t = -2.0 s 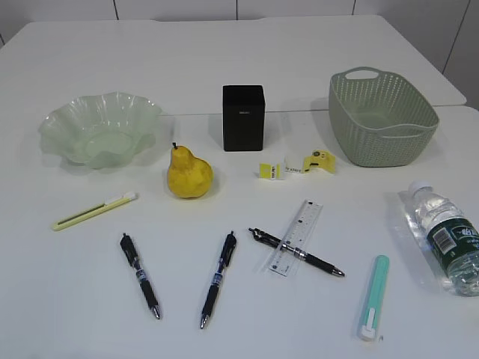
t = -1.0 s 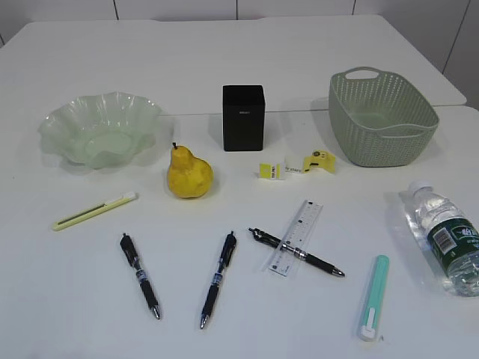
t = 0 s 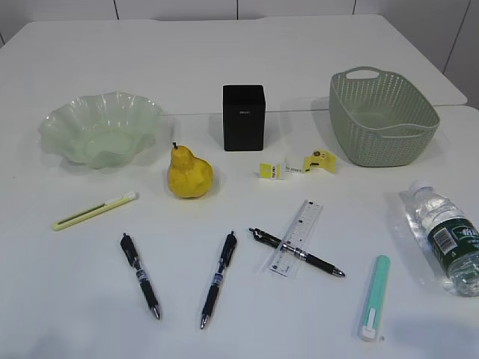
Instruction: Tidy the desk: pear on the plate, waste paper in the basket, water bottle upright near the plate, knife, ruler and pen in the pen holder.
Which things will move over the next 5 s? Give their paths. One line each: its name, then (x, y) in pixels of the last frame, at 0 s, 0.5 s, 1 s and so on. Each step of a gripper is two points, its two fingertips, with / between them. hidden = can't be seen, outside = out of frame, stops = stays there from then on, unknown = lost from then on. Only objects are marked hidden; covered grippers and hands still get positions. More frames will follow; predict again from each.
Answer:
robot's left gripper: outside outside outside outside outside outside/(5, 118) (48, 77)/(91, 82) (93, 88)/(131, 91) (121, 104)/(156, 104) (119, 107)/(154, 109) (153, 113)/(187, 117)
robot's right gripper: outside outside outside outside (457, 219)/outside (441, 229)/outside (434, 228)/outside (431, 227)/outside stops

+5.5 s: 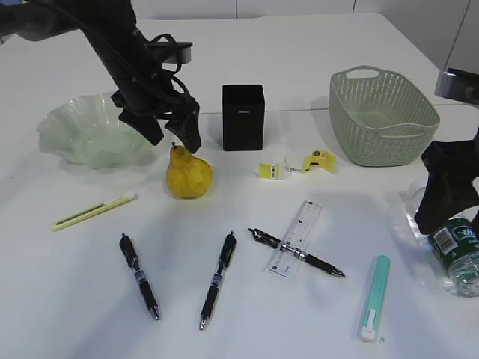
yellow pear: (189, 174) (189, 174) (189, 174) (190, 175) (191, 175) (192, 177) (192, 177) (192, 174) (181, 152) (164, 122) (147, 91)
robot's left gripper: (164, 140)/(197, 146) (165, 149)/(197, 155) (170, 160)/(201, 164) (172, 162)/(201, 167) (174, 162)/(200, 166) (180, 162)/(196, 166) (181, 162)/(195, 165) (181, 162)/(195, 165) (180, 140)/(194, 142) (173, 106)/(188, 108) (137, 78)/(152, 83)

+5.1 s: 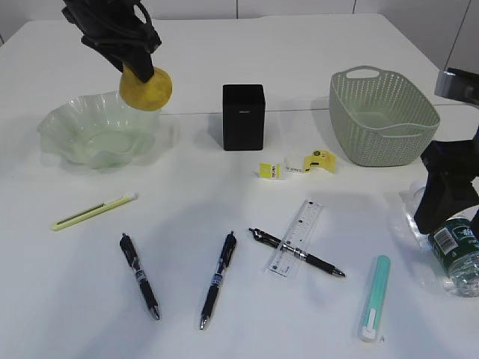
yellow pear: (144, 86) (97, 66) (78, 79) (88, 104) (93, 120) (94, 126) (94, 130) (95, 134) stops
robot's left gripper: (131, 68)/(147, 74) (80, 45)/(98, 52) (44, 49)/(63, 52) (72, 89)/(89, 90) (79, 108)/(95, 109) (76, 118)/(93, 119) (80, 121)/(96, 122) (80, 121)/(97, 121) (80, 121)/(98, 121) (80, 120)/(101, 121) (81, 120)/(102, 120)

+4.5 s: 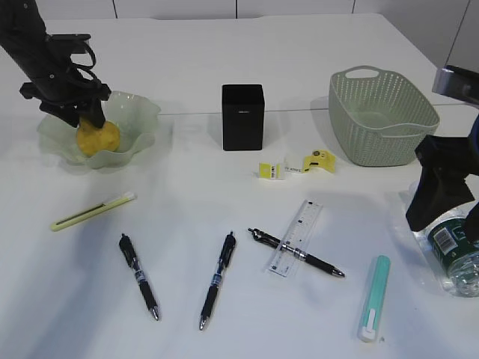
robot's left gripper: (80, 120)/(101, 121) (81, 119)/(102, 120) (67, 102)/(89, 103) (40, 79)/(63, 81) (30, 58)/(55, 60) (30, 56)/(53, 58) (45, 34)/(65, 34) (24, 37)/(45, 37) outside/(12, 75) outside outside

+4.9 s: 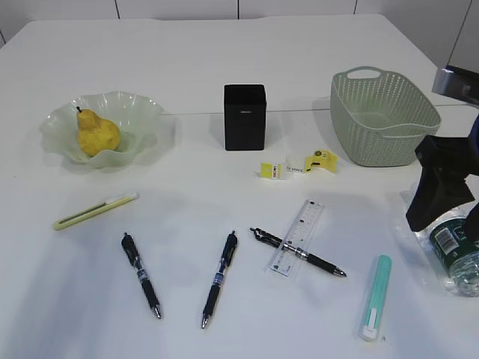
yellow and white paper strip: (298, 165) (298, 165) (298, 165) (298, 165) (298, 165) (298, 165) (298, 165) (298, 165) (300, 163) (297, 157) (295, 153)
robot's right gripper: (419, 222)/(468, 233) (397, 168)/(443, 179) (358, 120)/(396, 131) (316, 126)/(351, 136) (311, 125)/(343, 129) (279, 131)/(307, 123) (292, 154)/(315, 139) (295, 156)/(315, 139) (295, 167)/(314, 149) (293, 157)/(310, 138) (294, 157)/(312, 138)

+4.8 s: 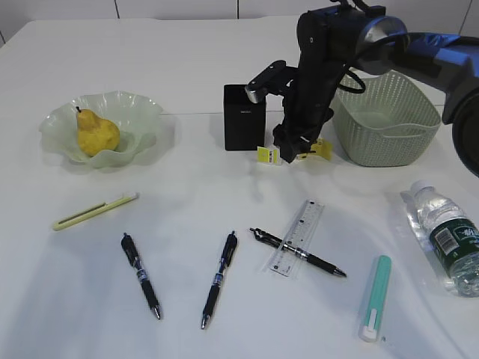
yellow and white paper strip: (295, 153) (295, 153) (295, 153) (295, 153) (295, 153) (295, 153) (295, 152) (295, 149) (294, 146) (297, 139) (319, 103)
robot's right gripper: (293, 156)/(311, 137) (294, 154)/(310, 134) (293, 146)/(307, 124) (293, 150)/(307, 129) (294, 161)/(307, 140) (293, 163)/(306, 142) (296, 160)/(303, 148) (301, 158)/(302, 157) (307, 166)/(307, 165) (301, 141)/(301, 141) (303, 106)/(303, 105)

